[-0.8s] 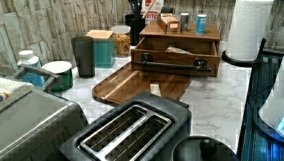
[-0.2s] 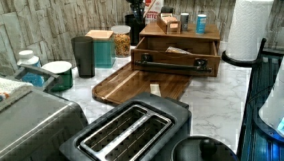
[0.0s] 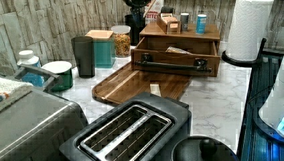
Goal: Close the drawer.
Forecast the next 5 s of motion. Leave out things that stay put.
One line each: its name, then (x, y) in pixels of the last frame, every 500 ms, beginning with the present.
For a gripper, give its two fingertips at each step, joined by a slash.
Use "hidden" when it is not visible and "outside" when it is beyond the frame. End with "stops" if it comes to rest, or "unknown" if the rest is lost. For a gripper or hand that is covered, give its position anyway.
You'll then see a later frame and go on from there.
wooden drawer with black handle: (177, 56) (177, 56) (177, 56) (177, 56) (177, 56) (177, 55) (177, 54) (177, 51) (179, 45) (179, 43) (179, 42)
black robot gripper: (138, 29)/(140, 28) (140, 43)/(142, 42) (148, 55)/(149, 54) (155, 68)/(157, 67) (162, 80)/(164, 79) (169, 80)/(171, 78) (173, 76)/(174, 75) (172, 71)/(173, 69) (173, 61)/(174, 60) (173, 59)/(174, 58) (173, 58)/(174, 56)

